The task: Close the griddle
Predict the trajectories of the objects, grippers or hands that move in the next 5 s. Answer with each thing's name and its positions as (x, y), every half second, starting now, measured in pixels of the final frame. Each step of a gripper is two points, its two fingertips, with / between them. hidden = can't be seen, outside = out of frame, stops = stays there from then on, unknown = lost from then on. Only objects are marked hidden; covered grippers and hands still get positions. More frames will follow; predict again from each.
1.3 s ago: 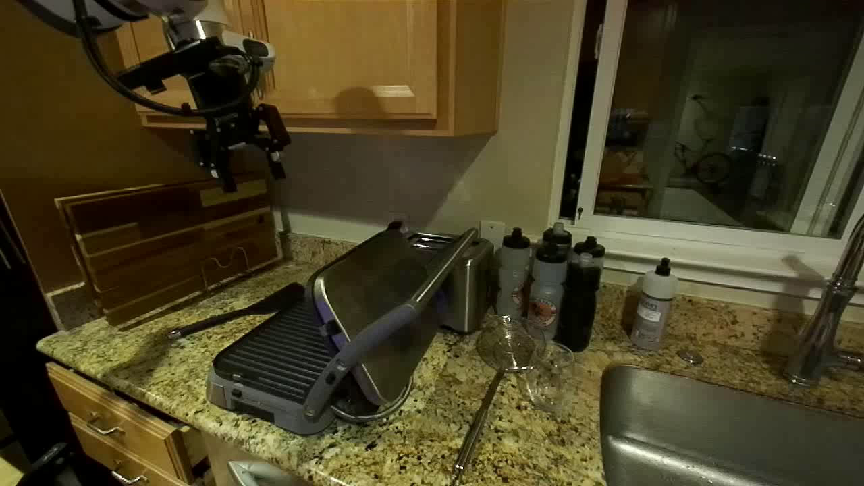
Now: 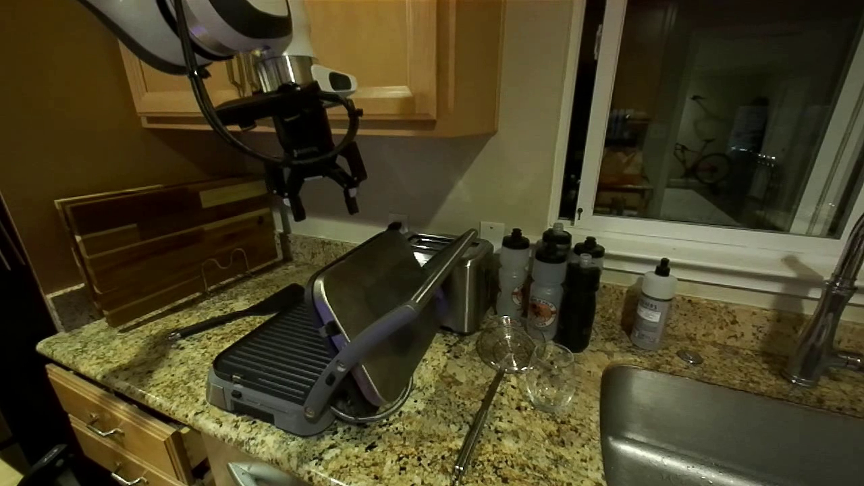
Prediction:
stainless steel griddle lid: (382, 316) (382, 316) (382, 316) (382, 316) (382, 316) (382, 316) (381, 316) (373, 313) (361, 309) (346, 304) (328, 302)
gripper: (353, 212)/(305, 219) (354, 215)/(306, 222) (412, 217)/(361, 224) (469, 243)/(417, 246) (475, 266)/(425, 263) (476, 286)/(432, 281) (457, 288)/(439, 285) (449, 289)/(444, 288) (434, 271)/(429, 271) (393, 248)/(389, 248) (347, 241)/(344, 241)

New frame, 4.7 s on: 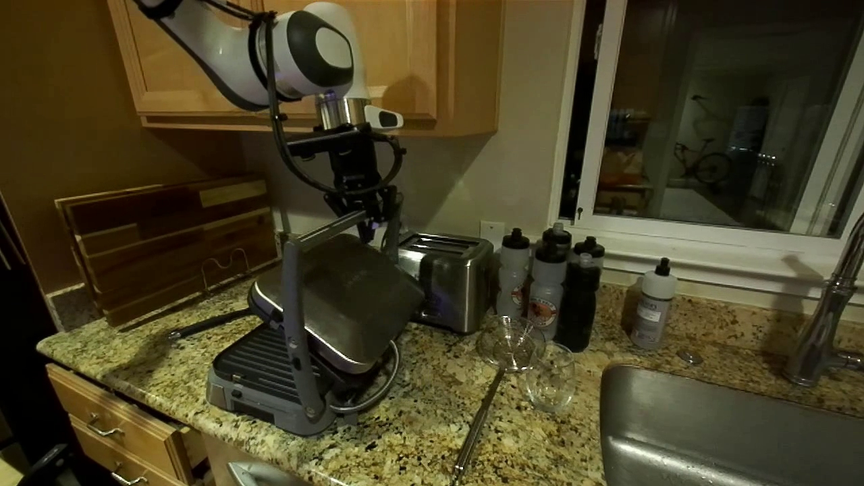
stainless steel griddle lid: (336, 302) (321, 302) (316, 304) (309, 309) (302, 317) (298, 324) (295, 330) stops
gripper: (374, 243)/(371, 244) (327, 243)/(324, 243) (316, 245)/(313, 246) (304, 249)/(301, 249) (280, 268)/(277, 269) (272, 281)/(269, 281) (267, 294)/(264, 294) (272, 289)/(260, 290) (279, 255)/(247, 259) (277, 222)/(238, 227) (253, 222)/(210, 223)

